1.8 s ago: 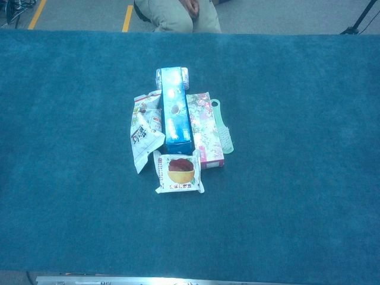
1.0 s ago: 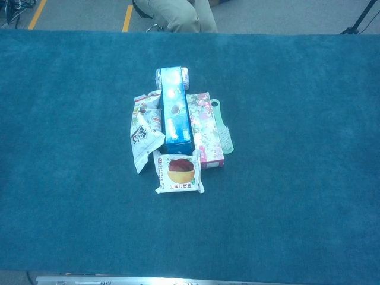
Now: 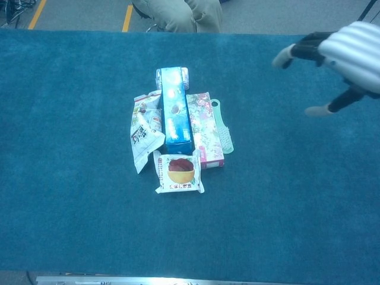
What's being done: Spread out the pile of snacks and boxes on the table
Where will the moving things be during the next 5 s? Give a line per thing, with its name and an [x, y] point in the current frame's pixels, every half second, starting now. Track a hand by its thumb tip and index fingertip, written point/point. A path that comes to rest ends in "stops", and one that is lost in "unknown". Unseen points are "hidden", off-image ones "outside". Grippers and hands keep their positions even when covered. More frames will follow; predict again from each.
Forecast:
blue cookie box: [176, 110] [176, 110] [176, 110] [176, 110] [176, 110] [176, 110] [176, 110] [177, 111] [174, 110] [166, 109] [159, 105]
white snack bag: [146, 128] [146, 128] [146, 128] [146, 128] [146, 128] [146, 128] [146, 128] [146, 129] [145, 128] [139, 127] [136, 126]
left robot hand: outside outside outside [51, 103]/[77, 61] [85, 109]/[119, 73] [129, 118]/[169, 90] [154, 125]/[197, 104] [160, 129]/[202, 112] [158, 131]/[194, 114] [152, 127]/[182, 112] [145, 116]/[172, 105]
right robot hand: [306, 112]/[274, 65] [280, 109]/[240, 61] [286, 96]/[245, 44] [315, 88]/[277, 24] [349, 86]/[319, 12] [365, 88]/[340, 12] [375, 90]/[354, 15] [379, 91]/[363, 16] stops

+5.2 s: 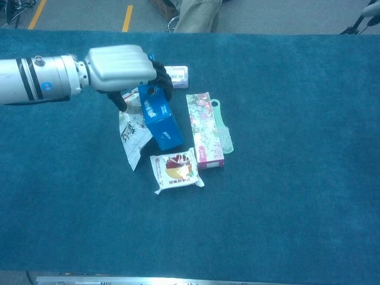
blue cookie box: [156, 102] [141, 77] [111, 53] [76, 67] [68, 97] [78, 115] [77, 118] stops
left robot hand: [142, 110]/[169, 100] [128, 86]/[155, 71] [100, 64]/[122, 46] [63, 78]/[87, 61] [53, 108]/[80, 95] [62, 125]/[90, 113] [59, 114]/[100, 88] [42, 91]/[79, 50] [17, 74]/[45, 21] [0, 74]/[20, 24] [0, 77]/[9, 27]
right robot hand: [379, 91]/[362, 15] [379, 90]/[362, 13] [374, 91]/[354, 16] [364, 96]/[340, 24] [356, 99]/[331, 28] [361, 100]/[337, 29] [361, 101]/[334, 31] [332, 112]/[296, 50] [277, 134]/[221, 90] [237, 141]/[185, 107] [218, 147]/[170, 116]

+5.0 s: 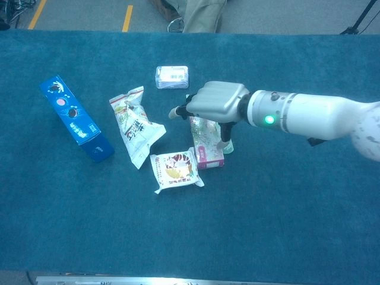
pink floral box: [205, 130] [208, 130] [224, 129] [238, 129] [238, 128] [239, 127] [247, 127] [265, 127] [270, 125] stops
light green brush: [222, 128] [227, 129] [244, 135] [258, 143] [259, 143] [260, 144] [262, 145] [265, 149] stops
left robot hand: [0, 77]/[9, 27] [0, 78]/[6, 28] [0, 80]/[10, 30] [0, 82]/[14, 34] [0, 84]/[10, 36] [0, 85]/[8, 37] [0, 86]/[8, 39] [0, 87]/[10, 40] [0, 87]/[10, 39] outside outside
right robot hand: [218, 147]/[170, 116] [220, 145]/[175, 114] [249, 140]/[205, 109] [262, 142]/[219, 109] [234, 151]/[195, 115] [218, 159]/[181, 123] [228, 164]/[192, 130] [248, 160]/[212, 124] [237, 128]/[206, 90] [205, 107]/[185, 67] [191, 96]/[175, 60]

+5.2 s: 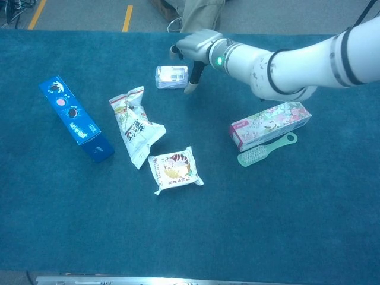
small clear plastic box: [172, 77] [172, 78] [170, 80] [169, 82] [171, 83] [188, 83] [245, 88] [251, 87] [243, 84] [239, 83] [239, 83]
left robot hand: outside outside outside outside outside outside outside [0, 102]/[19, 56] [35, 134]/[72, 89] [87, 174]/[138, 139] [136, 195]/[188, 174]
right robot hand: [186, 92]/[172, 57] [188, 94]/[176, 61] [187, 97]/[172, 68] [186, 93]/[171, 70] [186, 90]/[172, 71] [203, 89]/[186, 70] [259, 94]/[238, 72] [282, 90]/[254, 53] [301, 64]/[277, 21] [319, 47]/[299, 0] [327, 53]/[310, 2]

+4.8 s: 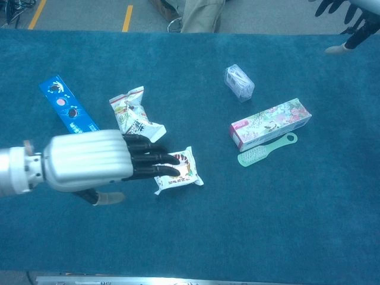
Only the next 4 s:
blue cookie box: [77, 119] [77, 119] [77, 119] [74, 117] [65, 112] stops
white snack bag: [136, 126] [136, 126] [136, 126] [133, 124] [122, 118] [121, 113] stops
square white cake packet: [175, 170] [175, 170] [172, 169] [157, 165] [116, 159] stops
left robot hand: [124, 197]/[179, 174] [153, 194]/[202, 175] [163, 191]/[206, 178] [147, 186]/[185, 173] [105, 178]/[144, 163] [97, 162]/[138, 140] [58, 115]/[92, 79] [17, 80]/[39, 32] outside
right robot hand: [326, 51]/[308, 0] [329, 56]/[313, 6] [334, 57]/[319, 7] [337, 58]/[323, 7] [338, 58]/[323, 6] [342, 61]/[328, 7] [350, 61]/[337, 6] outside outside

